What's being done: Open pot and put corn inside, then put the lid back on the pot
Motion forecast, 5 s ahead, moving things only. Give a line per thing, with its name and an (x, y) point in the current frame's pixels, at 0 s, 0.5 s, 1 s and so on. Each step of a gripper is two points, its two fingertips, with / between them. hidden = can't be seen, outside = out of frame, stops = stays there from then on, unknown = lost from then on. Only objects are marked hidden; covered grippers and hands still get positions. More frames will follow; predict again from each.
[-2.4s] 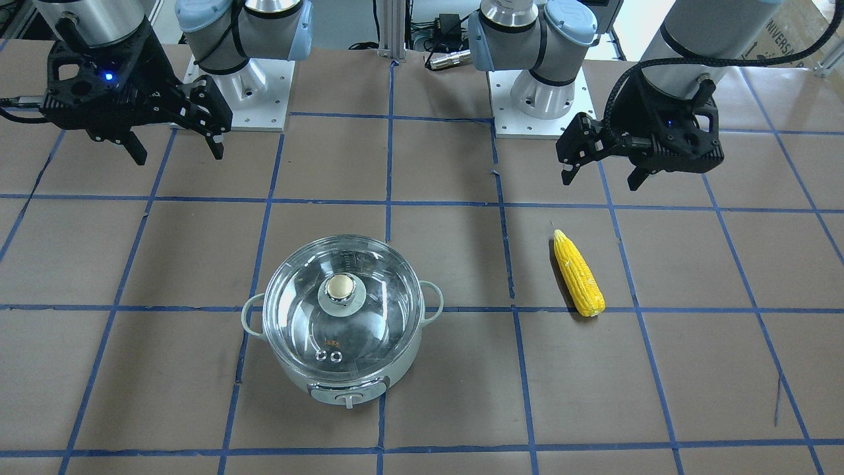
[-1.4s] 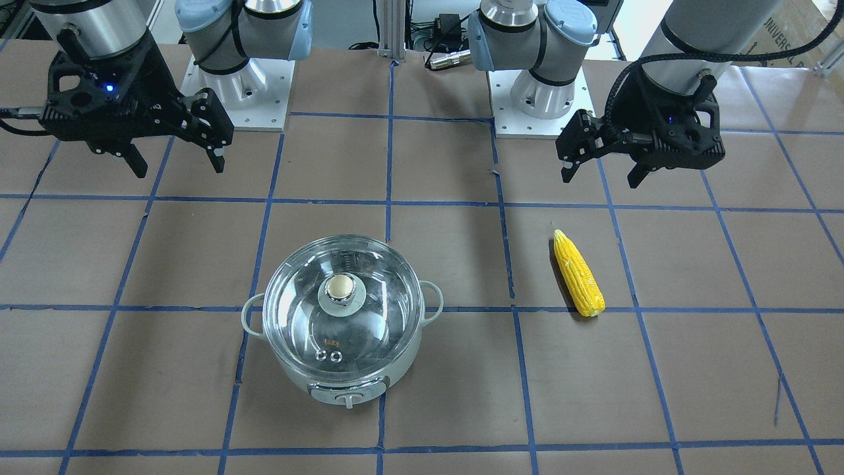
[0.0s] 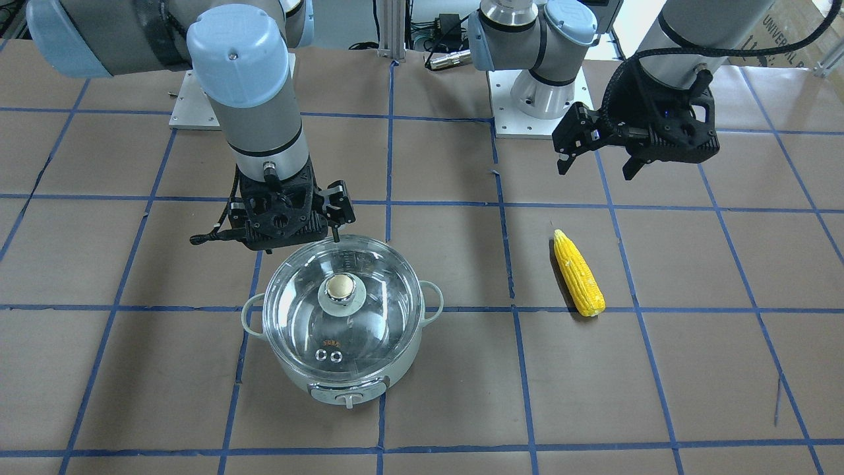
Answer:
glass pot lid: (343, 305) (343, 305) (343, 305) (343, 305) (343, 305) (343, 305) (343, 305) (343, 305) (343, 305) (341, 302) (330, 287)
robot's left gripper: (622, 175)/(562, 171) (621, 179)/(561, 175) (624, 176)/(564, 172) (624, 190)/(567, 186) (644, 234)/(591, 232) (639, 274)/(595, 282) (626, 274)/(587, 288) (612, 273)/(574, 288) (603, 287)/(567, 301) (595, 295)/(576, 303) (601, 292)/(588, 297)
robot's right gripper: (333, 239)/(272, 249) (345, 250)/(286, 261) (359, 273)/(299, 286) (360, 295)/(300, 297) (356, 301)/(297, 296) (367, 289)/(310, 286) (365, 288)/(311, 286) (364, 293)/(315, 292) (357, 298)/(324, 297) (354, 298)/(323, 298) (350, 282)/(317, 281)

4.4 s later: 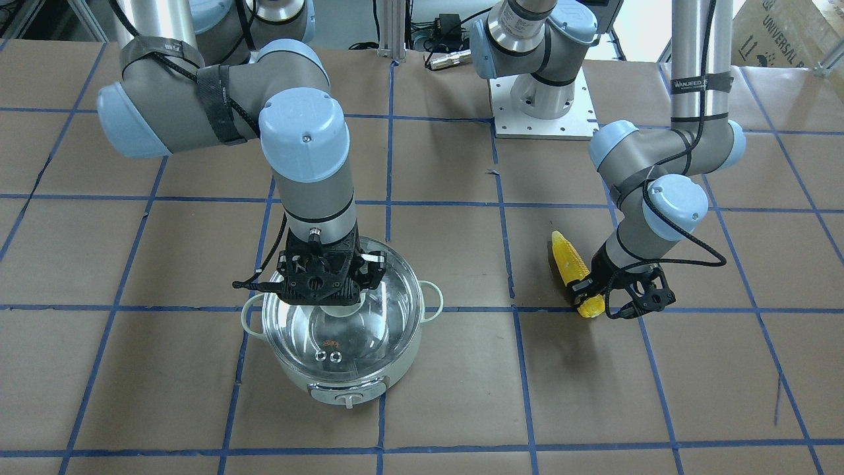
glass pot lid: (343, 305) (332, 290) (319, 273) (272, 228) (224, 182) (191, 153) (188, 160) (186, 168) (229, 199) (282, 237) (321, 266)
yellow corn cob: (576, 274) (587, 264) (591, 255) (518, 258) (444, 261) (387, 270) (368, 294) (349, 319) (350, 323) (355, 323) (359, 323)
robot's left gripper: (597, 294)/(573, 303) (599, 294)/(587, 298) (612, 277)/(599, 282) (557, 250)/(544, 257) (457, 270)/(445, 278) (411, 295)/(400, 303) (413, 289)/(384, 312) (478, 291)/(432, 311) (584, 277)/(534, 284) (645, 201)/(589, 208) (659, 160)/(600, 165)
robot's right gripper: (355, 298)/(323, 298) (351, 286)/(319, 285) (333, 257)/(298, 257) (232, 222)/(192, 223) (188, 159)/(148, 160) (204, 134)/(166, 135) (198, 143)/(160, 143) (195, 149)/(156, 149) (232, 188)/(195, 188) (305, 232)/(272, 233) (337, 252)/(305, 255)

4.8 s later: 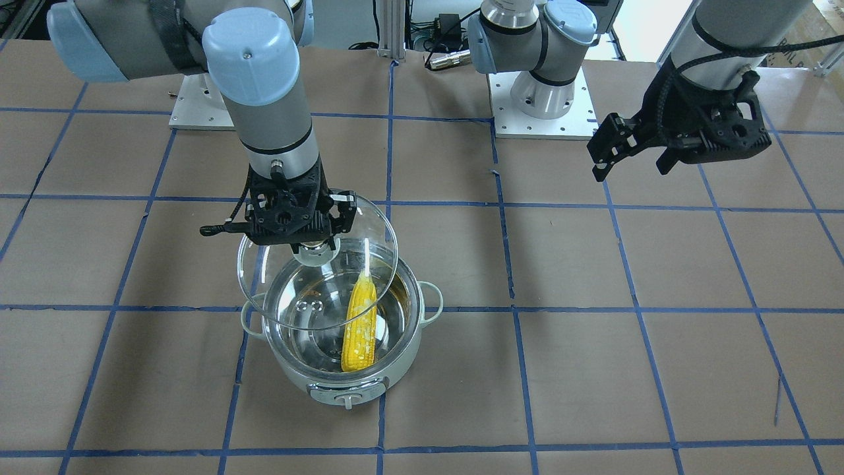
glass pot lid: (318, 263) (329, 273) (339, 283) (342, 289) (343, 294) (344, 298) stops
robot's left gripper: (657, 171)/(599, 178) (661, 150)/(599, 151) (650, 138)/(591, 142) (652, 135)/(592, 138) (649, 141)/(590, 144) (639, 172)/(580, 175) (619, 211)/(557, 210) (594, 213)/(532, 209) (578, 206)/(516, 200) (580, 199)/(517, 193) (579, 199)/(516, 194)
robot's right gripper: (330, 246)/(298, 249) (345, 264)/(312, 267) (355, 269)/(323, 272) (357, 273)/(326, 277) (359, 279)/(327, 282) (360, 284)/(329, 288) (360, 285)/(329, 290) (359, 286)/(328, 290) (358, 288)/(326, 292) (367, 291)/(318, 298) (342, 302)/(282, 310)

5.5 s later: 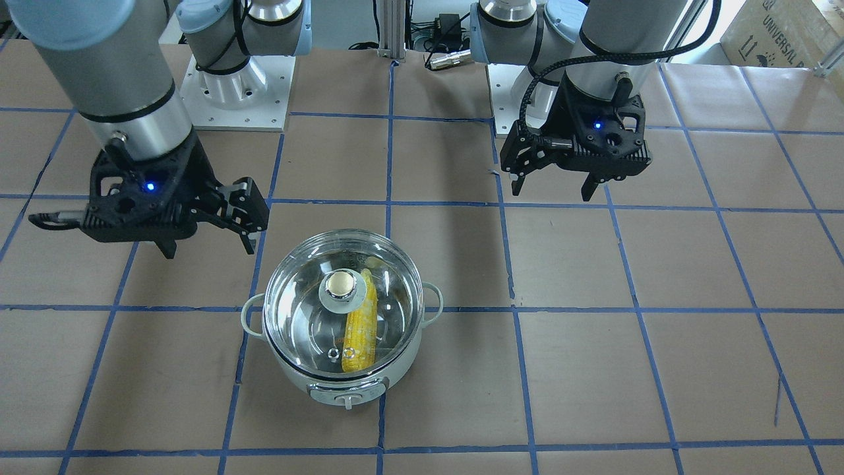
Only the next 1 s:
robot's right gripper: (254, 253)/(180, 257) (231, 176)/(163, 176) (213, 150)/(143, 148)

